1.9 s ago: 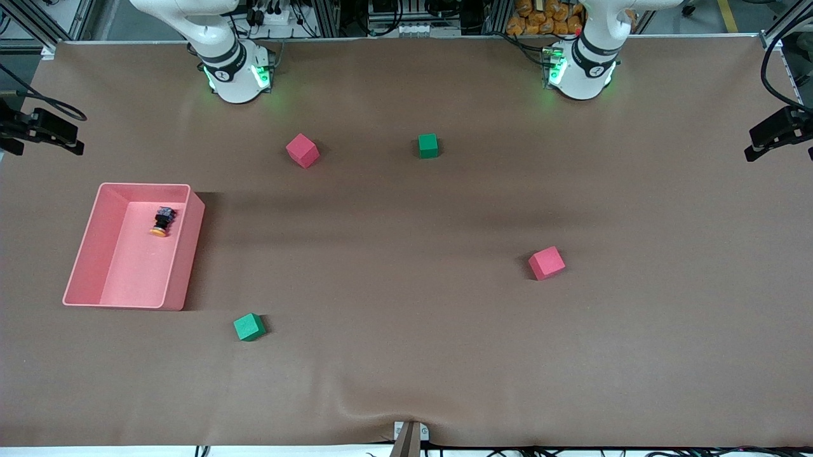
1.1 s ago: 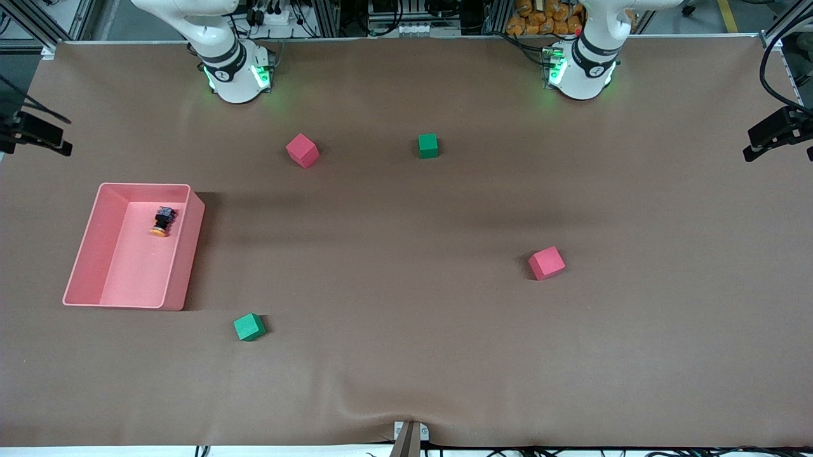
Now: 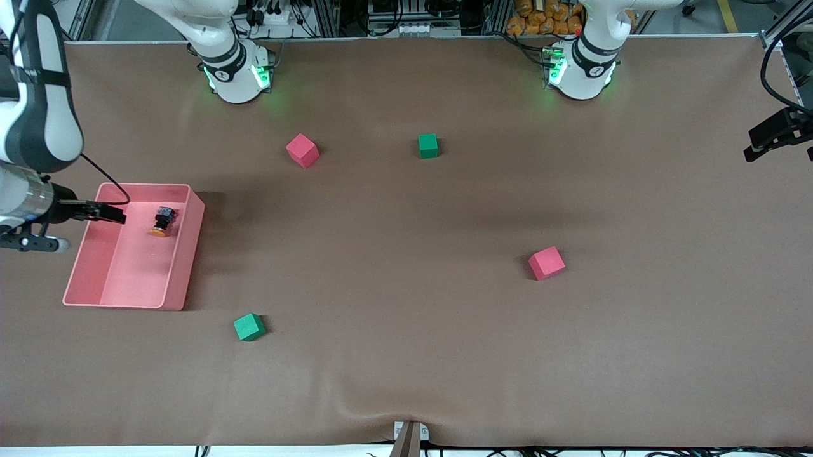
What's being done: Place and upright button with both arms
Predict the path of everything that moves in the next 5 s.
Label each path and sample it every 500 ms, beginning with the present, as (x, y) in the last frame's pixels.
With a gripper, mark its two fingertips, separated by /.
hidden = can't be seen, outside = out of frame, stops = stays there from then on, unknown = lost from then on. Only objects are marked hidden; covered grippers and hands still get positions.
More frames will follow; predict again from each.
black push button with orange cap: (163, 222) (163, 222) (162, 222) (162, 222) (161, 222) (159, 222) (154, 223) (149, 224) (138, 226) (126, 233) (145, 243)
robot's right gripper: (84, 216)/(121, 219) (115, 217)/(150, 219) (129, 214)/(162, 215) (132, 220)/(163, 220) (136, 220)/(166, 220) (136, 220)/(166, 220) (143, 221)/(161, 221) (143, 222)/(157, 222) (131, 225)/(146, 224) (118, 234)/(134, 230) (139, 248)/(155, 239)

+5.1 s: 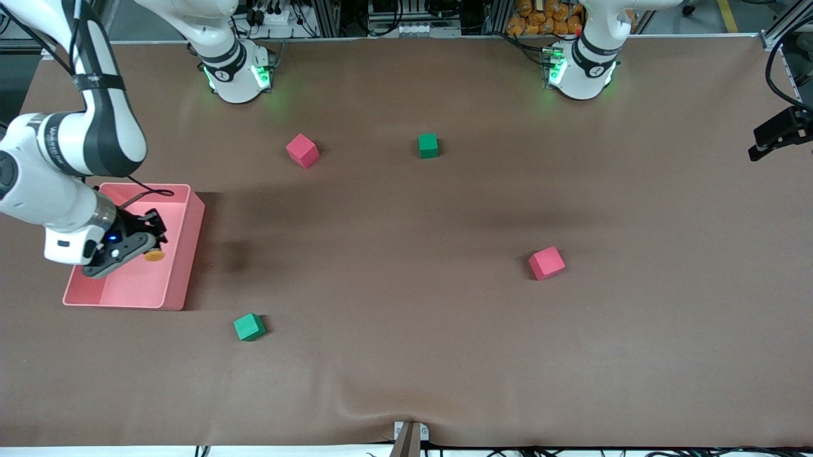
black push button with orange cap: (151, 245) (190, 235) hidden hidden hidden hidden hidden hidden hidden hidden hidden
robot's left gripper: (754, 156)/outside (756, 156)/outside (757, 157)/outside (755, 158)/outside (753, 159)/outside (750, 162)/(809, 164) (748, 163)/(807, 165) (742, 165)/(799, 169) (731, 164)/(787, 169) (703, 174)/(753, 181) (646, 192)/(690, 197)
robot's right gripper: (146, 249)/(162, 239) (184, 240)/(199, 226) (261, 247)/(274, 233) (347, 244)/(362, 235) (388, 247)/(403, 241) (411, 241)/(425, 237) (411, 243)/(425, 240) (414, 237)/(428, 234) (406, 238)/(437, 232) (392, 249)/(426, 243) (352, 260)/(387, 259)

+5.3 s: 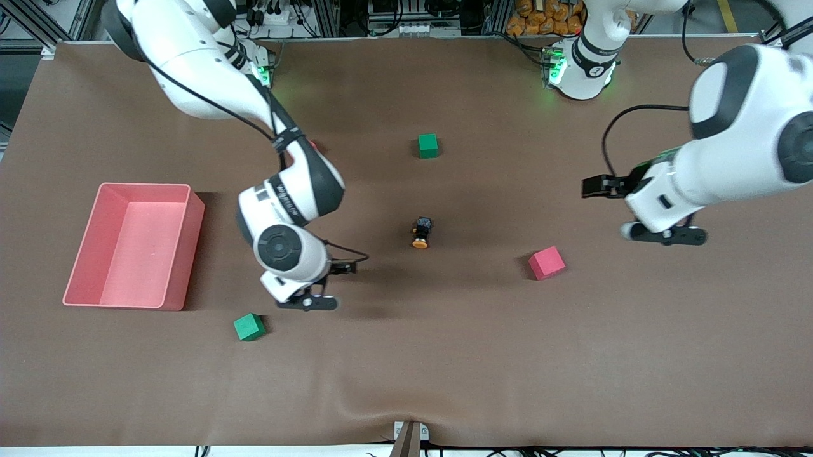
robot's left gripper: (587, 194)/(630, 197) (513, 209)/(555, 213) (449, 219)/(488, 223) (408, 218)/(444, 222) (405, 220)/(438, 226) (410, 220)/(442, 225) (408, 218)/(438, 223) (410, 218)/(437, 223) (410, 222)/(436, 226) (411, 224)/(435, 229) (414, 228)/(435, 231)
robot's right gripper: (310, 268)/(347, 269) (240, 259)/(278, 262) (177, 230)/(217, 228) (139, 210)/(182, 204) (78, 173)/(130, 168) (34, 150)/(92, 147) (45, 154)/(99, 155) stops

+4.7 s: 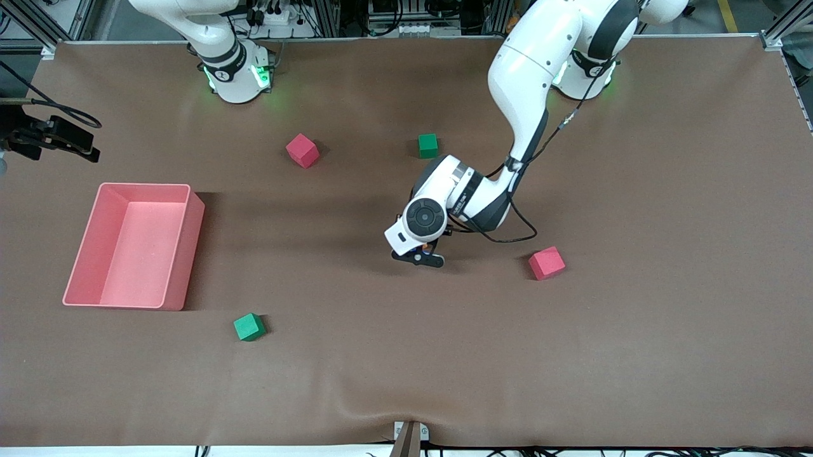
black push button with orange cap: (426, 236) (428, 239) (428, 239) (430, 241) (434, 242) (443, 251) (439, 249) (435, 247) (432, 243) (435, 233) (446, 223)
robot's left gripper: (411, 225)/(434, 229) (415, 228)/(434, 232) (417, 229)/(431, 232) (414, 234)/(429, 237) (421, 242)/(438, 243) (427, 250)/(444, 247) (428, 250)/(445, 243) (423, 250)/(438, 241) (419, 250)/(433, 240) (424, 242)/(436, 232) (439, 232)/(450, 221)

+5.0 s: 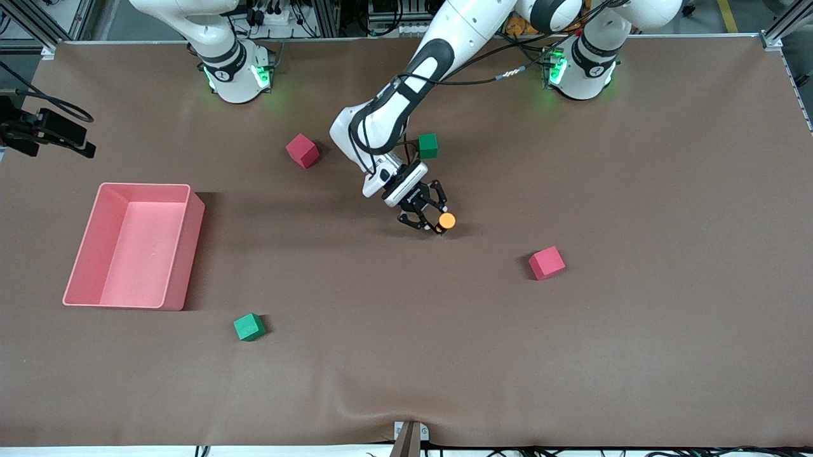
robot's left gripper: (439, 232)/(449, 221) (436, 229)/(447, 218) (438, 229)/(448, 218) (435, 228)/(446, 217) (434, 227)/(445, 216) (429, 227)/(444, 212) (421, 225)/(442, 206) (410, 210)/(434, 188) (399, 187)/(425, 164) (424, 197)/(458, 171) (466, 219)/(506, 194)

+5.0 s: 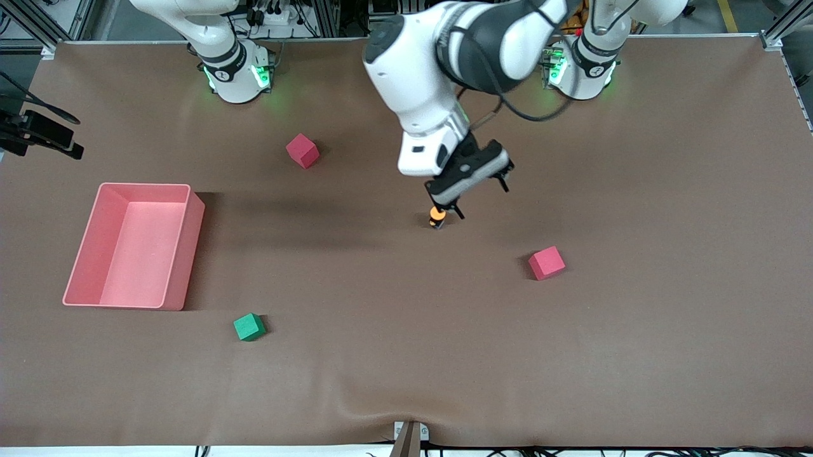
robot's left gripper: (463, 216)/(503, 191) (524, 252)/(571, 232) (614, 277)/(667, 266) (654, 243)/(705, 235) (714, 189)/(771, 183) (740, 121)/(801, 120) (767, 148)/outside (753, 156)/(810, 155) (748, 159)/(805, 157) stops
robot's right gripper: (28, 151)/(79, 154) (30, 151)/(81, 154) (39, 151)/(90, 153) (41, 151)/(92, 152) (43, 146)/(94, 148) (40, 144)/(91, 146) stops

